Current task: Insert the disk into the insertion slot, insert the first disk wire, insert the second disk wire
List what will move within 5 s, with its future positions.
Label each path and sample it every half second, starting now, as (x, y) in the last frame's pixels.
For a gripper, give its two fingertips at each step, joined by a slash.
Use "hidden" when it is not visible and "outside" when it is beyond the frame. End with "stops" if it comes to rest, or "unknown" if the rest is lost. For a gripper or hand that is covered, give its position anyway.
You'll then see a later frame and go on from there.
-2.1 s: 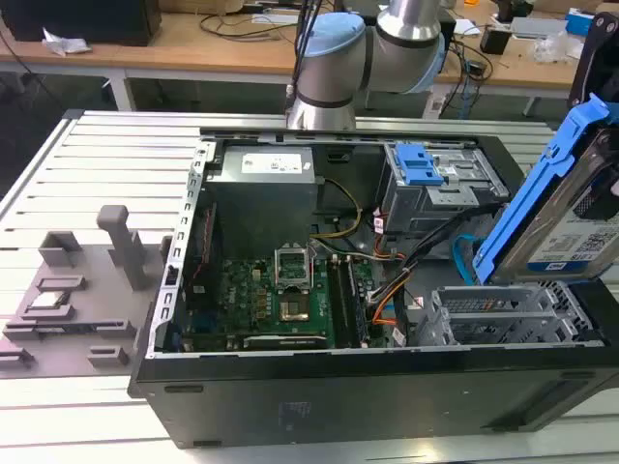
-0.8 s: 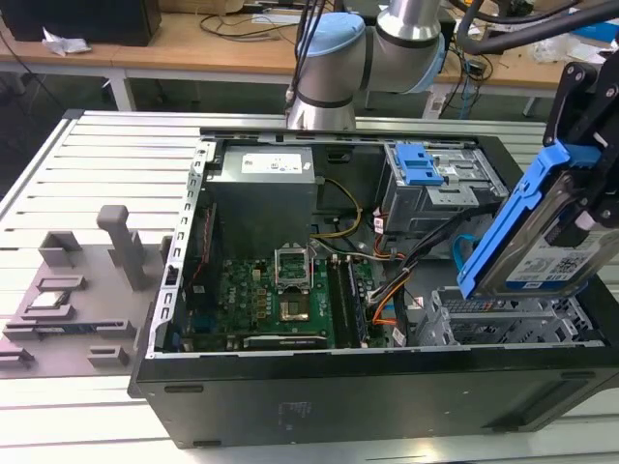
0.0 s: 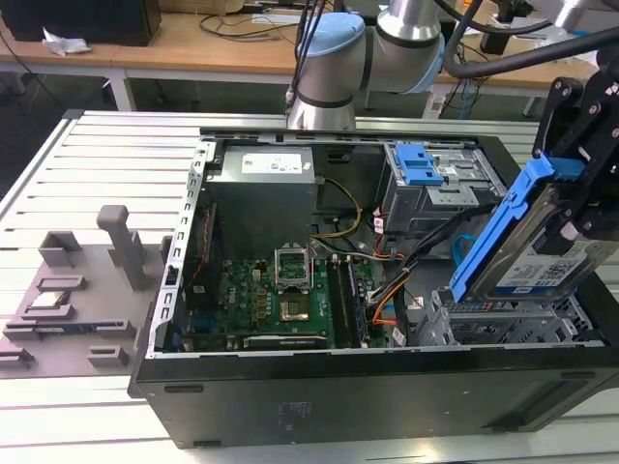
hard disk in blue caddy: (546, 234) (539, 241) (531, 247) (525, 253) (520, 258) (518, 262) (516, 265) (513, 268) (505, 282) (489, 312) (483, 324)
robot gripper: (546, 248)/(544, 238) (539, 255)/(536, 244) (531, 262)/(528, 251) (525, 268)/(522, 257) (520, 273)/(517, 262) (518, 276)/(515, 265) (515, 279)/(512, 269) (512, 282)/(509, 272) (511, 285)/(507, 273) (511, 287)/(506, 271) (511, 284)/(504, 264)

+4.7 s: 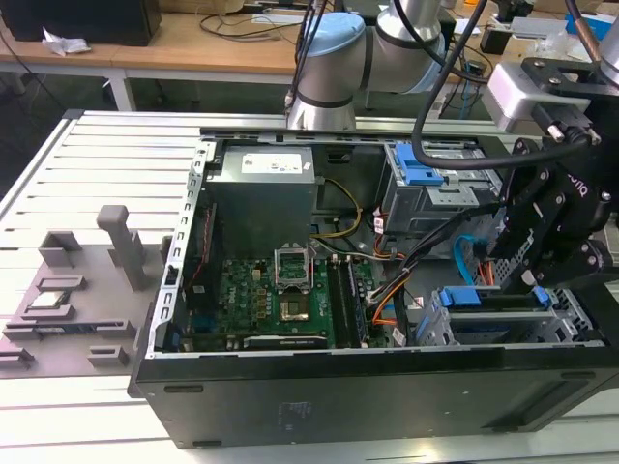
robot gripper: (512, 288)/(506, 270) (510, 281)/(503, 259) (509, 276)/(501, 254) (508, 276)/(501, 254) (508, 276)/(501, 255) (519, 273)/(512, 252) (522, 257)/(515, 238) (517, 239)/(509, 220) (518, 243)/(508, 216) (516, 246)/(506, 219) (513, 248)/(505, 226)

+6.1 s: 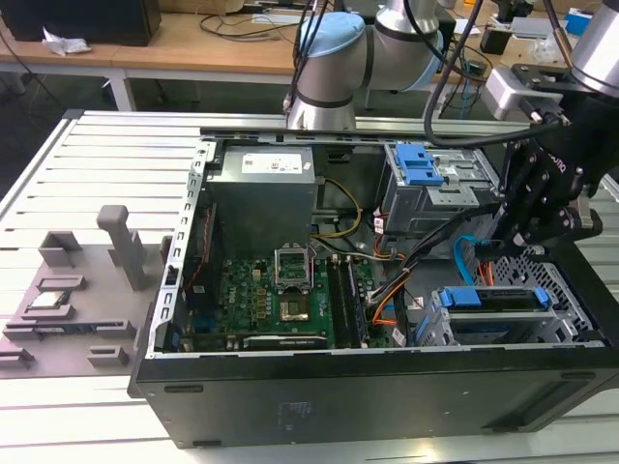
red and orange power cable: (490, 262) (492, 264) (494, 266) (495, 268) (497, 271) (500, 275) stops
robot gripper: (506, 253)/(502, 243) (508, 259)/(504, 249) (510, 265)/(507, 256) (512, 271)/(509, 262) (515, 278)/(512, 269) (518, 287)/(515, 278) (520, 293)/(517, 284) (519, 294)/(516, 285) (518, 296)/(515, 287) (516, 298)/(514, 289) (527, 279)/(523, 268)

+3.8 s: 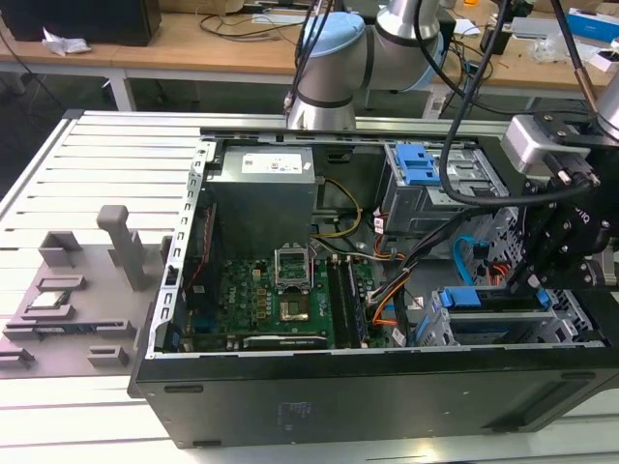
robot gripper: (518, 295)/(516, 286) (517, 297)/(514, 288) (523, 287)/(519, 277) (534, 268)/(529, 256) (538, 262)/(533, 250) (541, 263)/(533, 243) (543, 266)/(529, 236) (538, 260)/(525, 231) (533, 255)/(520, 227) (521, 253)/(510, 226) (506, 253)/(496, 227)

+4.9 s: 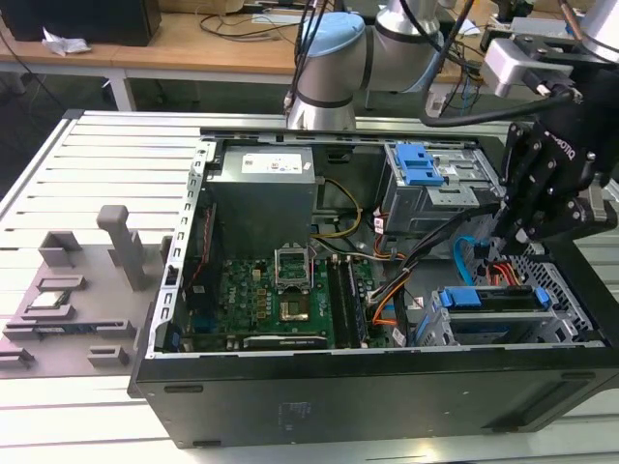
blue data cable: (466, 256) (466, 256) (466, 256) (466, 257) (467, 258) (468, 259) (469, 261) (473, 264) (478, 266) stops
robot gripper: (509, 252)/(499, 226) (494, 255)/(485, 229) (483, 257)/(474, 233) (479, 258)/(473, 238) (477, 256)/(474, 246) (477, 258)/(475, 248) (480, 264)/(477, 254) (486, 275)/(483, 266) (494, 285)/(491, 276) (496, 289)/(493, 280) (497, 293)/(494, 283)

